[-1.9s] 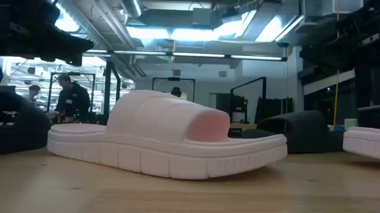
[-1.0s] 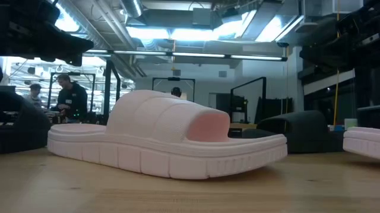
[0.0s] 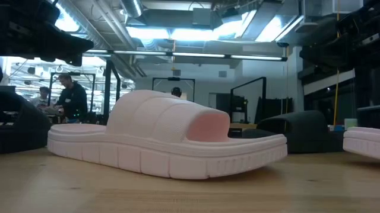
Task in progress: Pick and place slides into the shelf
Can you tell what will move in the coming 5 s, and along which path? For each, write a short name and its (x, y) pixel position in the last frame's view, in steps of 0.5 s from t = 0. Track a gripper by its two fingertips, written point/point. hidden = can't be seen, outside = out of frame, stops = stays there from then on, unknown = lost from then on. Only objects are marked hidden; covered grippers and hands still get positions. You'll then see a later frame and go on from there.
robot's right gripper: (301, 54)/(300, 54) (301, 54)/(300, 55) (301, 54)/(300, 54) (301, 54)/(300, 54) (301, 54)/(300, 54) (301, 54)/(300, 54) (300, 55)/(300, 56) (298, 73)/(297, 74) (297, 84)/(297, 84) (298, 77)/(297, 78) (301, 70)/(300, 70)

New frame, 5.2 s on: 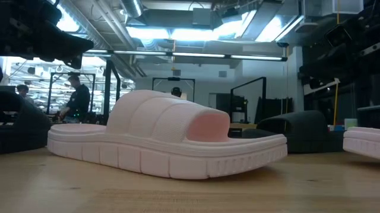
robot's right gripper: (300, 69)/(300, 70) (300, 68)/(300, 69) (296, 64)/(295, 65) (297, 39)/(297, 39) (293, 58)/(293, 58) (294, 90)/(294, 90) (293, 97)/(290, 95) (280, 83)/(278, 81) (281, 85)/(279, 83) (280, 91)/(278, 89) (278, 89)/(276, 87)

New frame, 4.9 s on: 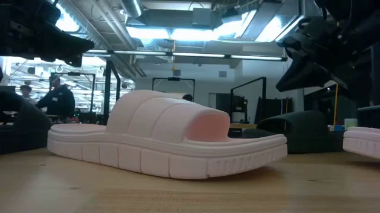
black slide sandal: (295, 135) (295, 135) (295, 135) (295, 135) (293, 135) (290, 135) (288, 131) (264, 109) (245, 69) (229, 60) (219, 70)
robot's right gripper: (278, 89)/(276, 88) (279, 90)/(273, 85) (288, 102)/(274, 88) (296, 122)/(279, 110) (287, 123)/(271, 109) (283, 121)/(267, 107) (272, 116)/(271, 115) (251, 90)/(251, 89) (246, 53)/(246, 53) (226, 48)/(227, 47) (217, 60)/(217, 60)

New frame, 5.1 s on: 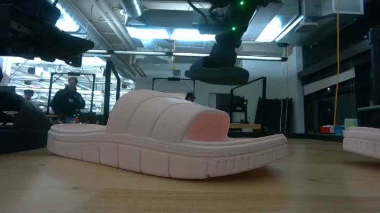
black slide sandal: (217, 72) (226, 80) (232, 91) (234, 93) (232, 101) (235, 106) stops
robot's right gripper: (217, 65)/(217, 64) (226, 73)/(226, 73) (232, 84)/(232, 84) (234, 86)/(234, 86) (232, 94)/(232, 94) (234, 99)/(234, 98) stops

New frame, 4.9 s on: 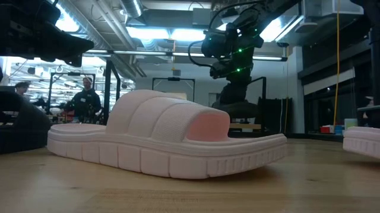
robot's right gripper: (235, 100)/(236, 100) (235, 101)/(236, 100) (236, 103)/(236, 103) (235, 105)/(235, 104) (235, 106)/(236, 104) (234, 107)/(236, 103) (234, 107)/(235, 103) (232, 108)/(233, 104) (230, 107)/(231, 103) (224, 101)/(225, 97) (210, 88)/(212, 84)

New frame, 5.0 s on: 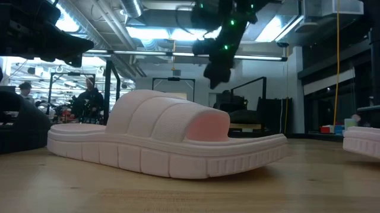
robot's left gripper: (92, 46)/(92, 46) (90, 46)/(90, 46) (90, 45)/(90, 45) (90, 45)/(90, 45) (90, 45)/(90, 45) (90, 45)/(90, 45) (89, 44)/(89, 44) (78, 34)/(78, 34) (78, 34)/(78, 34) (87, 48)/(87, 48) (79, 48)/(79, 48)
robot's right gripper: (210, 88)/(212, 84) (208, 56)/(208, 56) (223, 73)/(223, 73) (211, 100)/(211, 100) (210, 93)/(210, 93) (242, 60)/(242, 60) (250, 61)/(250, 61) stops

